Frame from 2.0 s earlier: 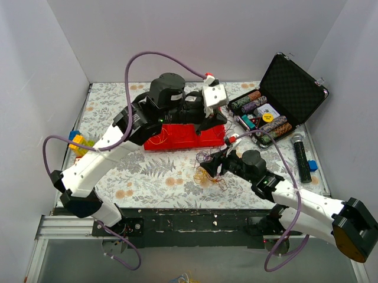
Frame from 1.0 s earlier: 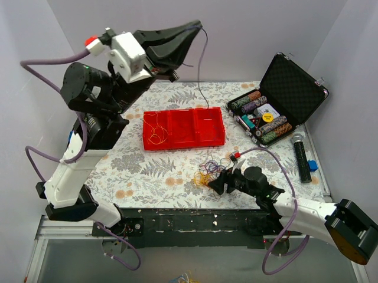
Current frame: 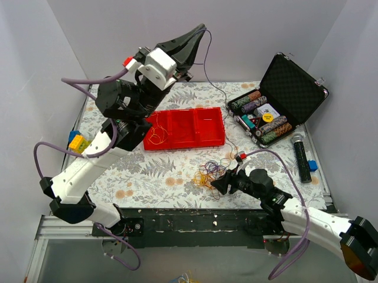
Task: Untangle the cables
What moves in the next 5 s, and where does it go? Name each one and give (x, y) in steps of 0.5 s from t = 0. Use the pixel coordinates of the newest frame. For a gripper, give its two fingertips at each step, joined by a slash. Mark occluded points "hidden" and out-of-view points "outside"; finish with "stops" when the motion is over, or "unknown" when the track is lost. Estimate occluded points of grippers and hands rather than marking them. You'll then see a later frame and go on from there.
short purple cable: (220, 93) (216, 94) (225, 104) (230, 103) (232, 96) (228, 91) (219, 100) (215, 111) (210, 117) (208, 123) (206, 129)
robot's left gripper: (204, 24)/(206, 26) (225, 45)/(227, 46) (225, 47)/(227, 48) (227, 47)/(228, 48) (232, 44)/(234, 45) (222, 36)/(224, 37) (220, 32)/(222, 33) (217, 66)/(218, 67) (194, 74)/(195, 75) (190, 93)/(191, 94) (198, 108)/(199, 109)
robot's right gripper: (211, 182)/(218, 177) (213, 180)/(221, 175) (214, 180)/(221, 176) (214, 180)/(222, 177) (215, 180)/(222, 176) (215, 180)/(223, 177) (216, 181)/(223, 178) (216, 180)/(223, 177) (216, 181)/(223, 178) (217, 180)/(224, 178) (217, 171)/(227, 167)

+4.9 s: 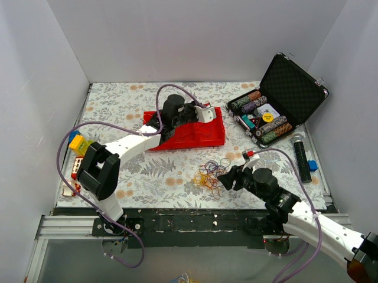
robot's left gripper: (198, 106)/(198, 107) (198, 109)/(198, 110) (198, 108)/(198, 109) (196, 105)/(196, 106) (203, 103)/(203, 104) (211, 105)/(212, 106) (213, 110)/(214, 111) (211, 115)/(213, 117) (209, 112)/(218, 128) (207, 102)/(216, 124) (196, 158)/(196, 170)
robot's right gripper: (218, 176)/(226, 173) (219, 134)/(230, 135) (211, 124)/(217, 126) (210, 125)/(210, 125) (201, 127)/(201, 127) (203, 133)/(213, 136) (223, 145)/(233, 146) (231, 150)/(241, 152) (231, 150)/(241, 152) (232, 153)/(242, 154) (231, 158)/(239, 158)

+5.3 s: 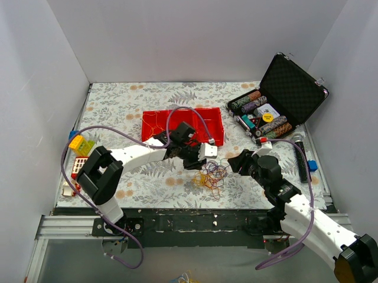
long purple cable: (213, 169) (214, 170) (212, 167) (207, 164) (203, 164) (201, 161) (205, 136) (207, 123) (206, 122) (195, 112) (174, 112)
thin black cable: (219, 167) (219, 168) (217, 167) (213, 162) (208, 161) (206, 159) (208, 142) (209, 140) (208, 144) (199, 128) (179, 126)
robot's left gripper: (202, 164)/(202, 170) (204, 169)/(204, 170) (206, 162)/(206, 163) (208, 146)/(208, 148) (208, 142)/(208, 143) (210, 138)/(210, 139) (213, 124)/(214, 126) (212, 73)/(212, 75) (202, 46)/(203, 48) outside outside
robot's right gripper: (229, 159)/(236, 159) (226, 160)/(233, 160) (218, 165)/(225, 165) (219, 171)/(226, 171) (217, 163)/(228, 154) (203, 164)/(213, 151) (195, 157)/(205, 147) (198, 178)/(207, 170) (210, 179)/(210, 179) (221, 176)/(221, 176) (222, 172)/(222, 172)

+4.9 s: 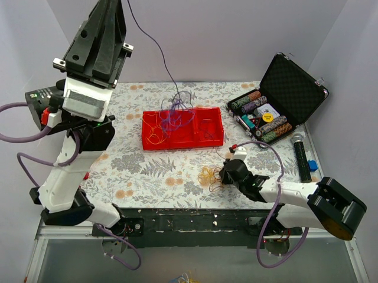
long purple cable: (173, 105) (189, 115) (203, 119) (201, 122) (198, 126) (193, 127) (196, 128) (199, 129) (203, 133) (201, 129) (199, 127)
thin red cable: (217, 175) (218, 175) (218, 175) (217, 175) (216, 175) (215, 175) (212, 174) (210, 175) (207, 178) stops
thin black cable: (179, 116) (192, 130) (204, 134) (200, 139) (195, 145) (189, 145) (193, 144) (197, 144) (200, 151) (199, 149) (196, 146)
robot's left gripper: outside (186, 47)/(188, 49) (193, 54)/(195, 56) (193, 54)/(194, 56) (195, 58)/(197, 61) (196, 60)/(198, 63) (194, 53)/(195, 56) (194, 53)/(195, 55) (197, 46)/(199, 48) (207, 62)/(208, 64) (204, 68)/(206, 70)
robot's right gripper: (221, 172)/(221, 172) (209, 158)/(223, 152) (194, 145)/(209, 133) (202, 134)/(217, 126) (192, 149)/(207, 134) (191, 151)/(206, 134) (176, 141)/(190, 125) (196, 145)/(196, 145) (214, 165)/(215, 164) (200, 156)/(213, 148) (203, 162)/(215, 148)

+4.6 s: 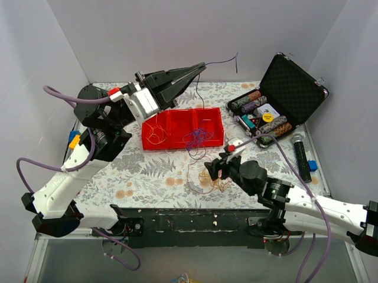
long purple cable: (200, 127) (198, 127) (197, 128) (196, 129) (196, 121) (190, 114) (178, 101) (164, 106) (180, 118) (193, 127) (199, 131)
thin black cable: (197, 146) (196, 146) (194, 146) (192, 146) (193, 144) (197, 141) (190, 140) (180, 163) (158, 181) (178, 184) (187, 184)
robot's left gripper: (205, 63)/(206, 66) (205, 68)/(206, 70) (207, 70)/(208, 73) (209, 64)/(210, 67) (200, 45)/(202, 48) (178, 13)/(181, 16) outside outside (188, 65)/(190, 67) (201, 83)/(202, 85) (202, 85)/(203, 87)
robot's right gripper: (205, 162)/(218, 154) (199, 161)/(212, 146) (188, 150)/(199, 137) (188, 143)/(192, 138) (191, 159)/(193, 157) (202, 175)/(202, 175) (208, 181)/(208, 181) (204, 175)/(215, 169) (202, 146)/(217, 133) (193, 133)/(210, 115) (191, 120)/(199, 113)

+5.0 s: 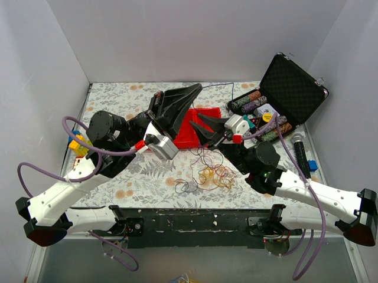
long purple cable: (200, 131) (195, 117) (188, 100) (187, 98) (164, 100) (167, 90) (174, 77) (200, 72) (210, 71) (214, 72) (218, 73)
yellow cable: (215, 176) (215, 176) (215, 173) (214, 173) (212, 172) (214, 170) (217, 168) stops
thin black cable: (187, 184) (186, 184) (185, 184) (190, 185) (192, 185) (193, 186) stops
robot's left gripper: (202, 85)/(203, 87) (205, 66)/(207, 68) (175, 19)/(178, 21) outside outside outside (154, 32)/(157, 33) (182, 36)/(184, 37) (202, 32)/(203, 33) (202, 25)/(204, 26) (214, 30)/(216, 31)
robot's right gripper: (191, 120)/(197, 114) (187, 150)/(190, 146) (190, 175)/(195, 171) (194, 182)/(198, 178) (200, 182)/(202, 181) (211, 175)/(211, 175) (204, 171)/(204, 170) (216, 166)/(217, 166) (219, 169)/(219, 169) stops

